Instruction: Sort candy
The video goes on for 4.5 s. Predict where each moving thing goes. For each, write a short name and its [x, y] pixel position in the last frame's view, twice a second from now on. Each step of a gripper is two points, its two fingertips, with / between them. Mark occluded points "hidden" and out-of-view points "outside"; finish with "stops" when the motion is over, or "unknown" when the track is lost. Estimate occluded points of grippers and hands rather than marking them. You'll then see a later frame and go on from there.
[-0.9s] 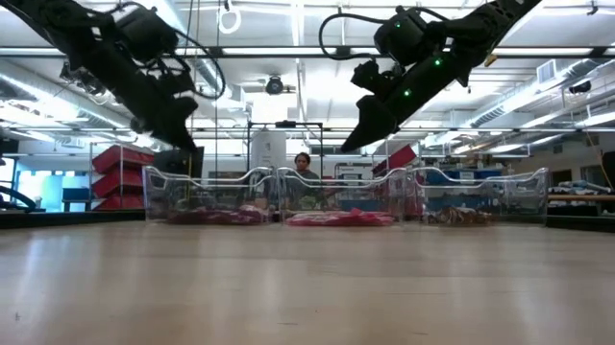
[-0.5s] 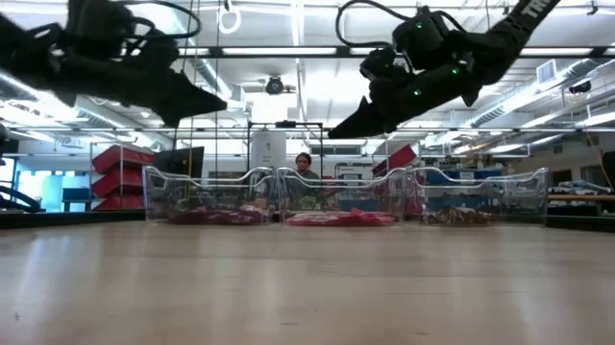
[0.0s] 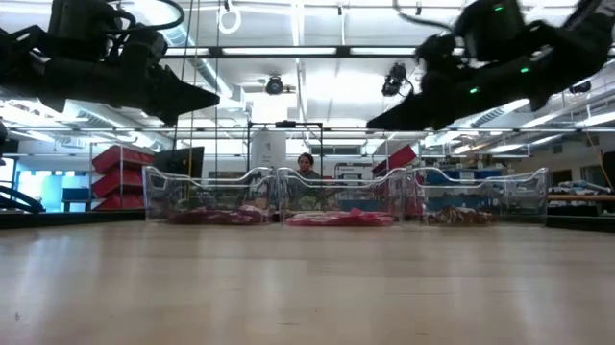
robot's left gripper: [221, 99]/[220, 99] [207, 104]/[207, 104] [187, 91]/[187, 91] [166, 95]/[166, 95] [169, 102]/[169, 102] [169, 97]/[168, 97] stops
robot's right gripper: [364, 127]/[364, 127] [420, 106]/[420, 106] [453, 117]/[453, 117] [468, 122]/[468, 122] [466, 127]/[466, 127] [465, 134]/[465, 134] stops

